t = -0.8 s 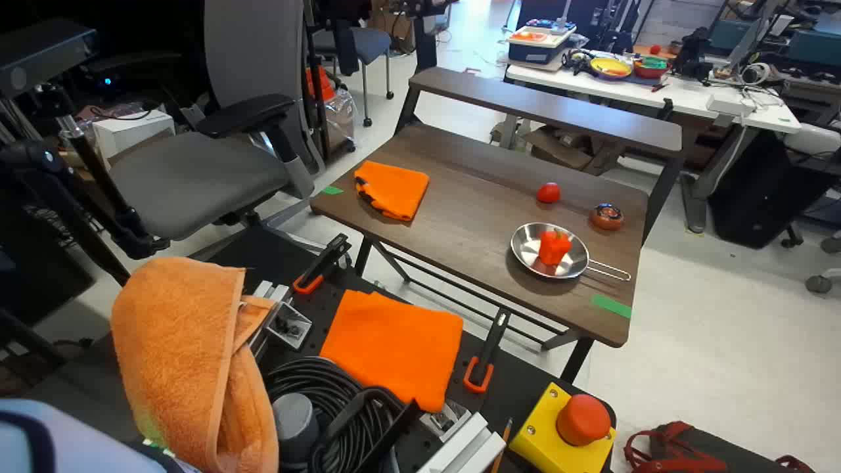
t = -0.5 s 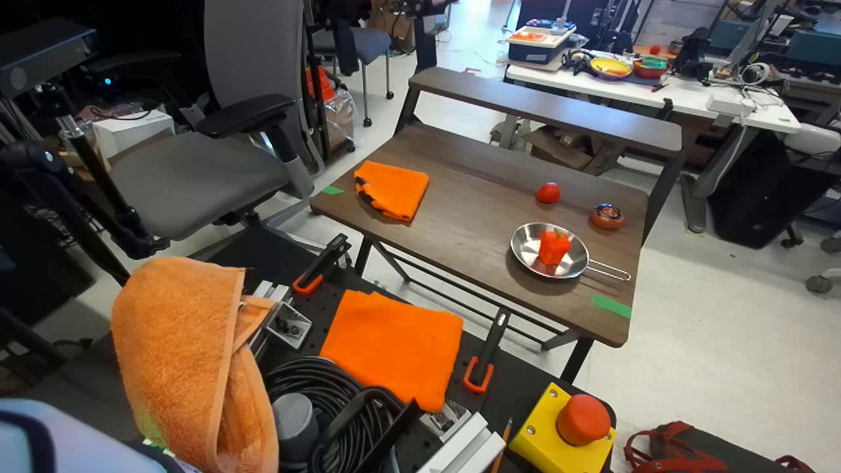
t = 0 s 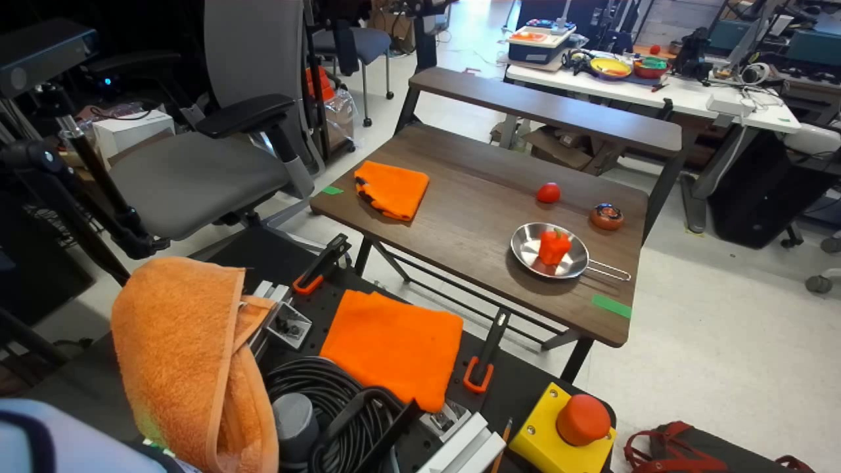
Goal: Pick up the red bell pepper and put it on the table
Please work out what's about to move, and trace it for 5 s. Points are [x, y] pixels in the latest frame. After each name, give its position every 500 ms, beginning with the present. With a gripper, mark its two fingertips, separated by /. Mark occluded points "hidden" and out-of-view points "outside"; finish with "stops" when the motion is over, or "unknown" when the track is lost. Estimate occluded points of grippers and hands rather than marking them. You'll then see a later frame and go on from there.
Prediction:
red bell pepper: [555, 247] [555, 247] [555, 247] [555, 247] [555, 247] [555, 247] [555, 247] [553, 246] [541, 193] [525, 128] [503, 88]
gripper: [429, 65]/[357, 71] [531, 72]/[443, 70] [824, 112]/[681, 85] [778, 156]/[678, 116] [644, 182]/[587, 145] [599, 210]/[557, 177] [581, 238]/[545, 205] [563, 255]/[536, 229] [558, 242]/[538, 225] [536, 138]/[515, 123] [512, 97]/[493, 84]

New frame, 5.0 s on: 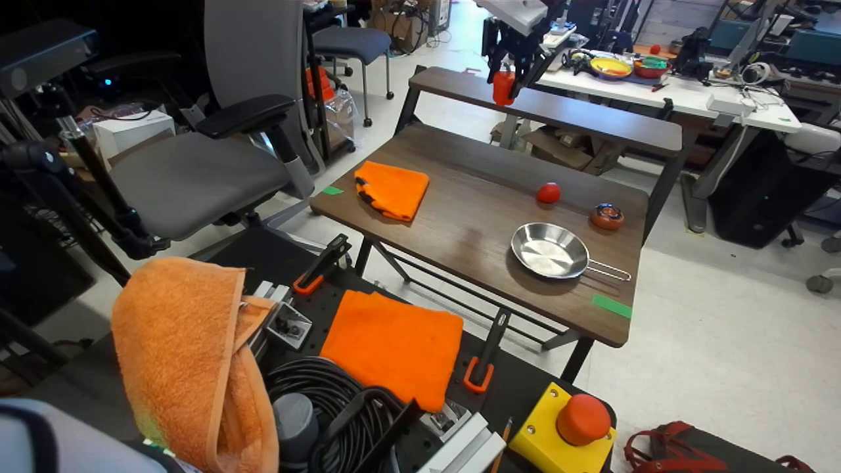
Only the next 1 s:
red bell pepper: [503, 88] [492, 129] [491, 159]
gripper: [512, 97]/[493, 84] [498, 136]/[481, 124] [498, 169]/[483, 158]

